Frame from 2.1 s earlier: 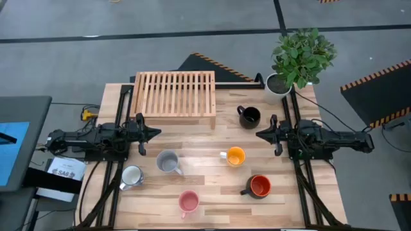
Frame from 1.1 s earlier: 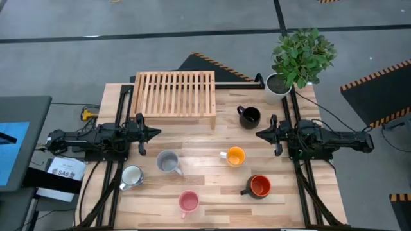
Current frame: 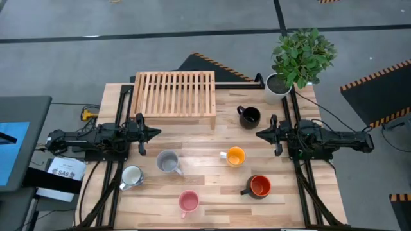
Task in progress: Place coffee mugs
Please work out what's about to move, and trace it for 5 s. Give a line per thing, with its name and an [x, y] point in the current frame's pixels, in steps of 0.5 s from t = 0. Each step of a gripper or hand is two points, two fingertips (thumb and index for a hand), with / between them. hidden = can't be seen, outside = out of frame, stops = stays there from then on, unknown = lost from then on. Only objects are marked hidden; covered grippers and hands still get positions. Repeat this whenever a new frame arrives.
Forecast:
gray mug: [168, 162] [168, 162] [168, 162] [168, 162] [168, 162] [168, 162] [168, 162] [169, 162] [167, 151] [161, 120] [154, 90]
robot's left gripper: [162, 131]/[162, 131] [162, 131]/[162, 131] [162, 131]/[162, 131] [157, 131]/[157, 131] [158, 129]/[158, 129] [163, 150]/[165, 156] [162, 149]/[168, 156] [162, 152]/[167, 159] [165, 147]/[165, 147] [154, 82]/[154, 82] [139, 66]/[139, 66]

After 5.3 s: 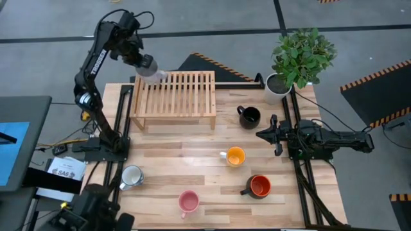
robot's left gripper: [140, 66]/[140, 66] [139, 66]/[140, 66] [141, 76]/[141, 76] [137, 75]/[142, 76] [140, 50]/[147, 50] [157, 58]/[160, 63] [150, 83]/[149, 92] [165, 87]/[164, 95] [169, 84]/[169, 90] [167, 83]/[168, 89] [161, 85]/[161, 91]
robot's right gripper: [256, 135]/[256, 134] [256, 135]/[256, 134] [256, 135]/[256, 134] [256, 135]/[256, 134] [256, 135]/[256, 134] [256, 134]/[256, 133] [299, 102]/[299, 101] [285, 100]/[285, 98] [249, 110]/[248, 109] [241, 138]/[245, 134] [240, 150]/[245, 146]

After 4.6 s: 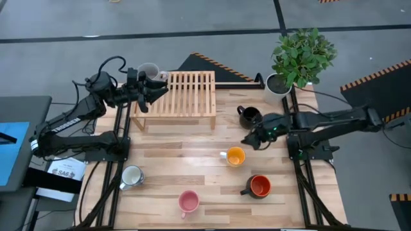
yellow mug: [234, 157] [234, 157] [232, 155] [221, 137] [207, 89] [210, 79] [209, 78] stops
robot's left gripper: [167, 83]/[168, 89] [159, 85]/[158, 92] [156, 89]/[154, 96] [159, 92]/[158, 99] [156, 82]/[157, 88] [155, 79]/[155, 85] [155, 78]/[155, 84] [155, 78]/[155, 84] [155, 78]/[155, 84] [187, 79]/[189, 86] [208, 75]/[207, 84]
robot's right gripper: [240, 143]/[244, 139] [239, 151]/[244, 146] [236, 155]/[241, 151] [223, 134]/[223, 133] [215, 77]/[216, 76] [217, 74]/[218, 73] [214, 75]/[218, 72] [210, 70]/[215, 67] [212, 62]/[218, 58] [222, 48]/[228, 44] [227, 46]/[233, 42]

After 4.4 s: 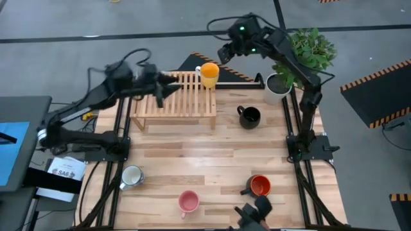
yellow mug: [208, 75] [208, 75] [207, 75] [205, 75] [193, 71] [182, 72] [179, 75] [179, 77] stops
hand on the left: outside outside outside [183, 223]/[169, 224] outside outside outside [144, 225]/[139, 216] [144, 221]/[136, 210] [149, 229]/[128, 228] outside
robot's left gripper: [180, 79]/[182, 85] [206, 78]/[206, 87] [208, 74]/[207, 82] [205, 79]/[204, 84] [199, 78]/[199, 78] [180, 81]/[180, 81] [174, 88]/[174, 88] [172, 88]/[172, 88] [169, 90]/[169, 90] [173, 87]/[172, 89] [172, 85]/[172, 87]
robot's right gripper: [220, 51]/[226, 47] [227, 45]/[233, 41] [225, 47]/[231, 43] stops

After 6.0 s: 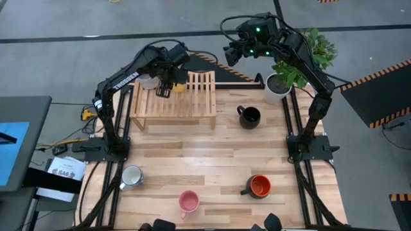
black mug with red interior: [258, 187] [258, 187] [258, 187] [258, 187] [258, 187] [258, 187] [258, 187] [258, 187] [257, 186] [250, 171] [233, 134]
robot's left gripper: [173, 76]/[171, 83] [170, 61]/[171, 69] [188, 73]/[190, 80] [176, 84]/[176, 91] [161, 86]/[161, 94] stops
robot's right gripper: [223, 49]/[229, 45] [223, 48]/[229, 44] [230, 72]/[233, 67] [229, 93]/[230, 86] [225, 106]/[226, 99] [223, 115]/[224, 108] [267, 180]/[268, 172] [264, 183]/[268, 176] [260, 181]/[265, 175] [260, 172]/[260, 171] [228, 107]/[228, 106]

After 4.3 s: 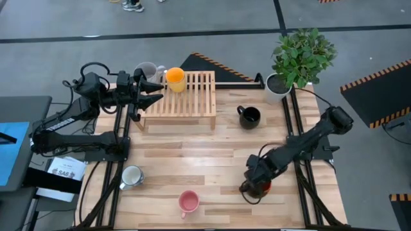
black mug with red interior: [257, 186] [240, 149] [223, 111] [209, 82] [206, 82] [204, 80] stops
robot's left gripper: [163, 87]/[163, 95] [163, 87]/[162, 95] [162, 87]/[161, 95] [162, 87]/[161, 94] [162, 87]/[161, 94] [162, 87]/[161, 95] [162, 85]/[161, 93] [161, 81]/[161, 88] [172, 88]/[172, 95] [178, 103]/[177, 110] [179, 104]/[178, 112]
robot's right gripper: [263, 176]/[263, 176] [237, 136]/[238, 135] [221, 81]/[222, 81] [218, 77]/[218, 76] [213, 77]/[215, 76] [211, 74]/[214, 72] [208, 72]/[215, 67] [218, 65]/[224, 59] [229, 97]/[234, 90] [229, 105]/[232, 98] [229, 106]/[231, 99]

